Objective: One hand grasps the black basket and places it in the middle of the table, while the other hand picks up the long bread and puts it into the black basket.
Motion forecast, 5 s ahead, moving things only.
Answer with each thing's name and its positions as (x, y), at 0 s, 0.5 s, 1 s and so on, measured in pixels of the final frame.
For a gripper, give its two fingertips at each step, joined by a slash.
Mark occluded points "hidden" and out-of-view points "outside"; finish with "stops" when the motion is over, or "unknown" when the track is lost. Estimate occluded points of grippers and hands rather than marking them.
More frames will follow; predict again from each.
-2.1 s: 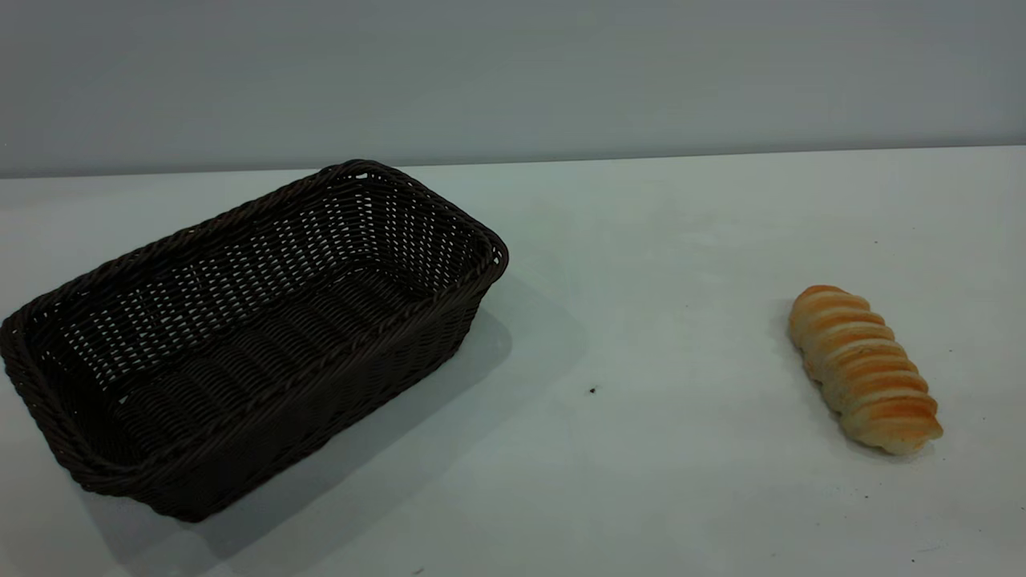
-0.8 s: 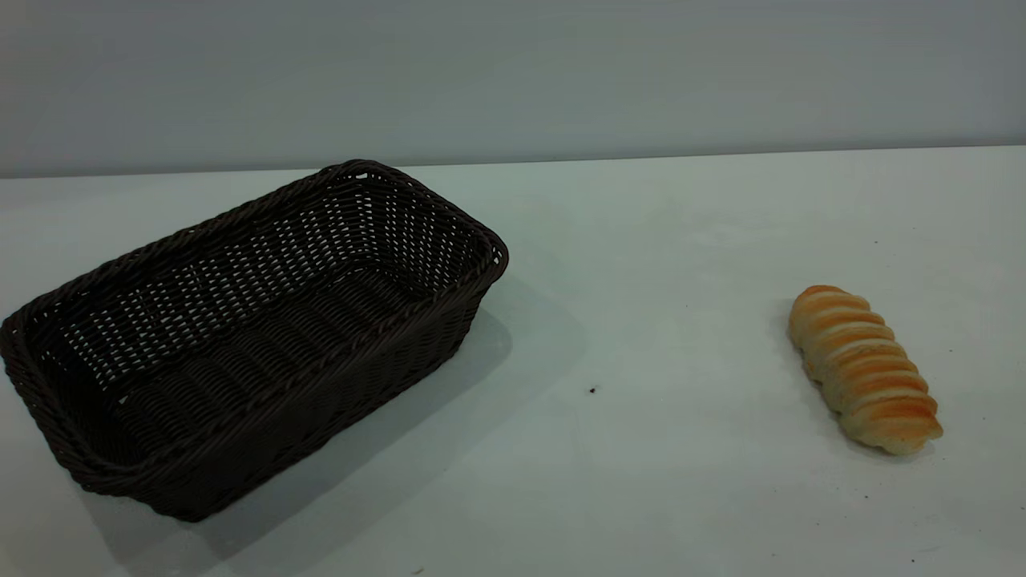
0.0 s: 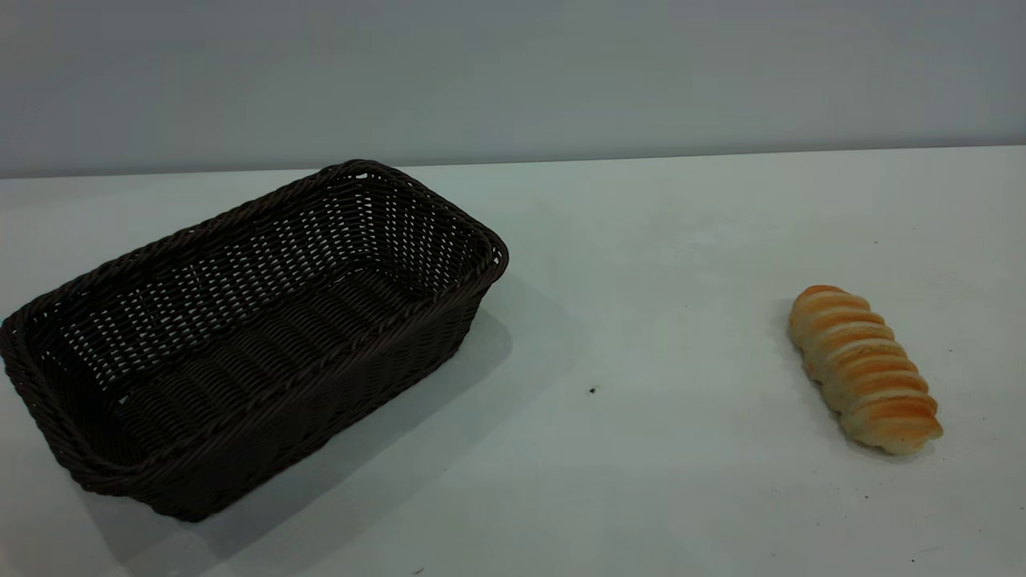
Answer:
black wicker basket: (256, 337) (256, 337) (256, 337) (256, 337) (256, 337) (259, 337) (312, 336) (365, 336) (418, 335) (474, 356) (499, 365)
robot's left gripper: outside outside outside outside outside/(42, 407) (8, 424)/(104, 390) (60, 435)/(136, 407) (90, 380)/(114, 374) (216, 333)/(234, 330) (300, 362)/(317, 360) (260, 375)/(336, 369)
robot's right gripper: outside outside outside outside outside outside outside outside outside outside (993, 220)/outside

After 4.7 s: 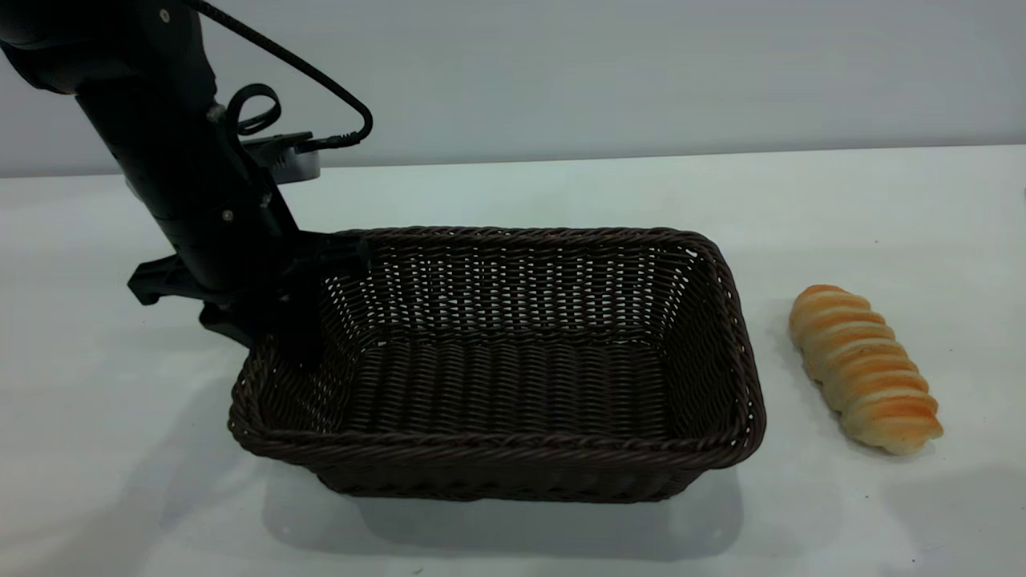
long ridged bread: (864, 369) (864, 369) (864, 369) (864, 369) (866, 356) (876, 255) (719, 192) (600, 279) (596, 368) (601, 393) (601, 393)
robot's left gripper: (297, 361)/(321, 359) (252, 315)/(335, 311) (204, 116)/(282, 109) outside outside outside outside outside outside outside outside
robot's right gripper: outside (959, 254)/outside (898, 312)/(978, 307) (855, 350)/(928, 345) (869, 385)/(889, 384) (896, 251)/(903, 250) (733, 162)/(739, 160) (588, 249)/(601, 242) (605, 241)/(643, 217) outside outside

